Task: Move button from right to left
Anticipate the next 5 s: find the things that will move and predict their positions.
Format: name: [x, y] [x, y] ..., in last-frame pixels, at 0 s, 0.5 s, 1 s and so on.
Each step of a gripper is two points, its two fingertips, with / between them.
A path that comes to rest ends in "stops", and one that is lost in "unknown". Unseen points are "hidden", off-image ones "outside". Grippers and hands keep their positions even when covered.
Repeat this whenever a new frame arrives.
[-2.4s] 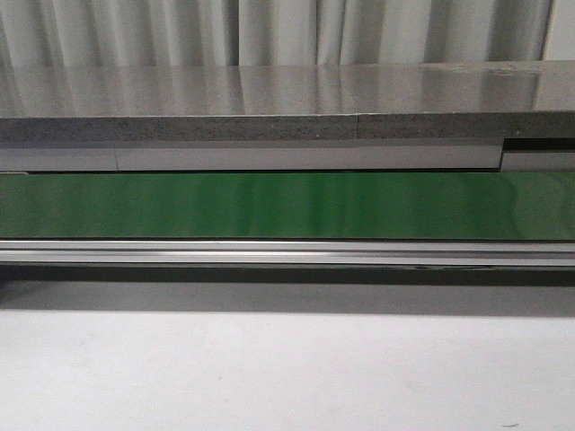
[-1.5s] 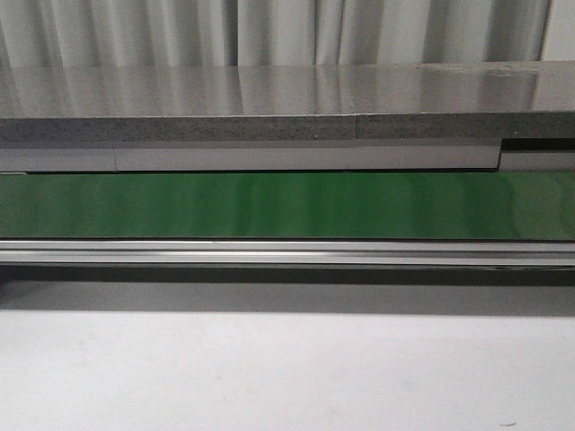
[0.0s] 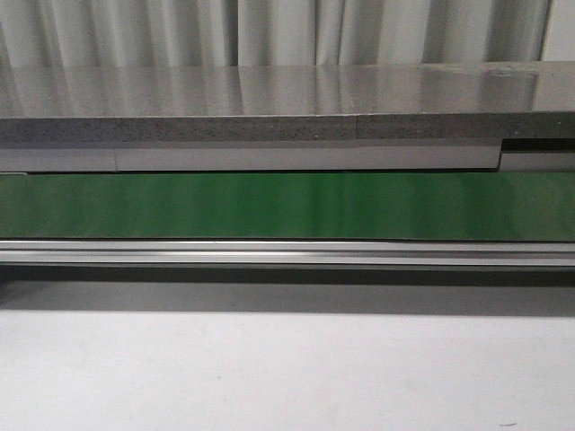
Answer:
black push button with yellow cap: hidden [572, 183] [560, 191] [529, 193] [491, 193] [448, 193] [406, 193] [365, 193] [326, 193] [285, 193] [245, 194]

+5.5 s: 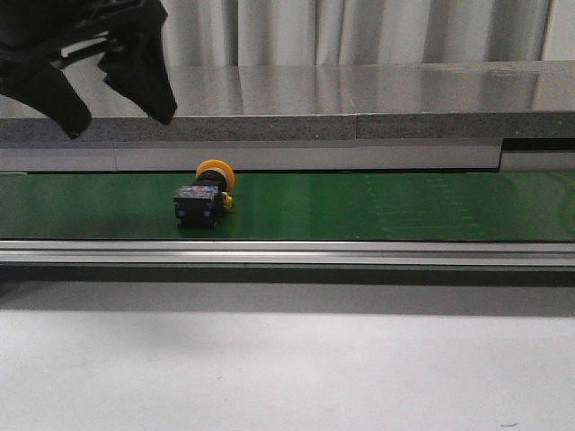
black push button with yellow cap: [205, 194] [166, 195] [132, 194] [101, 188] hidden hidden hidden hidden hidden hidden hidden
black gripper: [75, 136]/[167, 123] [80, 180]/[175, 174] [86, 196]/[145, 198] [76, 198]/[117, 205] outside outside outside outside outside outside [0, 101]/[7, 88]

